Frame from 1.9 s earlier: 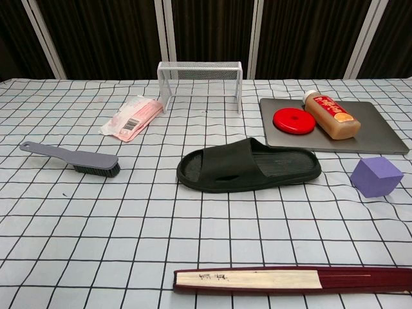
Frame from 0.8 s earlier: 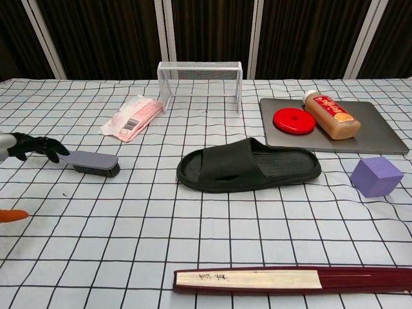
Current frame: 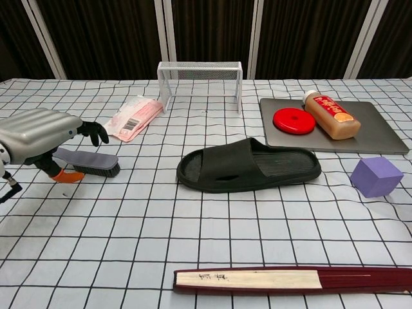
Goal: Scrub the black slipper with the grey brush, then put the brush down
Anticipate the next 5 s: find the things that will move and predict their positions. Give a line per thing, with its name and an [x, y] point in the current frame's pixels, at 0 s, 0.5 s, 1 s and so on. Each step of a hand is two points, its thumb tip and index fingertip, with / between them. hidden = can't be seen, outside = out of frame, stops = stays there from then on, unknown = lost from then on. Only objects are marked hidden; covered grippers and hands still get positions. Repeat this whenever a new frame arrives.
grey brush: [75, 160] [75, 160] [74, 159] [73, 161] [71, 164] [69, 166] [68, 168] [64, 170] [78, 153] [102, 135] [144, 133]
left robot hand: [83, 176]/[97, 145] [82, 176]/[92, 151] [79, 169]/[86, 149] [80, 171]/[86, 152] [81, 173]/[85, 155] [80, 174]/[82, 157] [77, 178]/[80, 159] [76, 181]/[79, 161] [88, 164]/[93, 144] [112, 142]/[115, 125] [156, 139]/[155, 125]
right robot hand: outside outside outside outside outside outside outside outside [341, 241]/[288, 171] [269, 237]/[222, 171] [220, 225]/[177, 174]

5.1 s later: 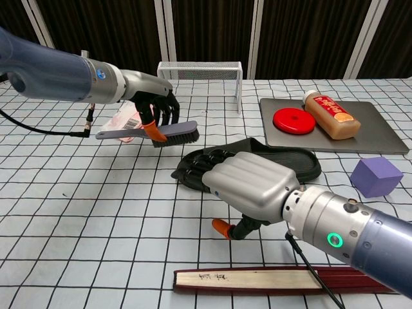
grey brush: [153, 133] [185, 134] [198, 142] [198, 147] [178, 151] [181, 145] [192, 146] [163, 149] [128, 151] [73, 163] [42, 187]
left robot hand: [165, 139]/[164, 126] [198, 138]/[196, 125] [213, 148]/[211, 133] [212, 154]/[211, 136] [193, 156]/[192, 140] [197, 151]/[195, 135] [209, 152]/[206, 135] [181, 155]/[179, 138] [145, 157]/[147, 140] [87, 172]/[96, 152] [52, 199]/[73, 172]
right robot hand: [213, 223]/[172, 175] [212, 206]/[174, 175] [209, 222]/[170, 192] [209, 223]/[171, 194] [211, 225]/[172, 196] [210, 227]/[171, 197] [206, 232]/[167, 202] [206, 230]/[166, 200] [235, 211]/[192, 176] [300, 179]/[255, 133] [333, 180]/[290, 133]

